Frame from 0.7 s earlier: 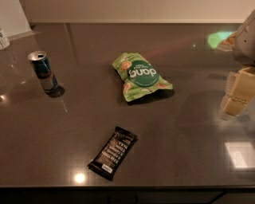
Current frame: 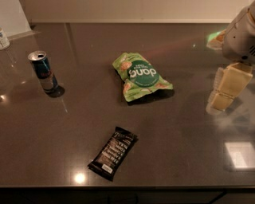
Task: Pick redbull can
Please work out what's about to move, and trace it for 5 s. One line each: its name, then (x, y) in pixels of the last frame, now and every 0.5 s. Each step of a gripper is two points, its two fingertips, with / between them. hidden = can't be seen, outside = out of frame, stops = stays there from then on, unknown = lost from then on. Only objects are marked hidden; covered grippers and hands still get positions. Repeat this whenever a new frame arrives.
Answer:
robot gripper: (211, 112)/(208, 45) (180, 105)/(180, 43) (148, 98)/(153, 41) (120, 92)/(128, 39) (98, 89)/(111, 40) (76, 87)/(94, 43) (58, 86)/(79, 46) (44, 85)/(66, 46) (32, 83)/(55, 48) (26, 79)/(45, 52) (29, 68)/(39, 56)

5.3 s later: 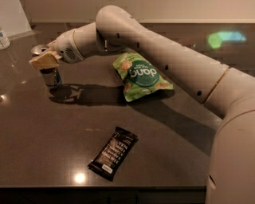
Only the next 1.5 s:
blue and silver Red Bull can: (47, 66) (47, 54) (47, 44) (46, 39)
robot gripper: (32, 63)/(41, 51) (31, 49)/(41, 37) (30, 39)/(40, 25) (29, 33)/(39, 19)

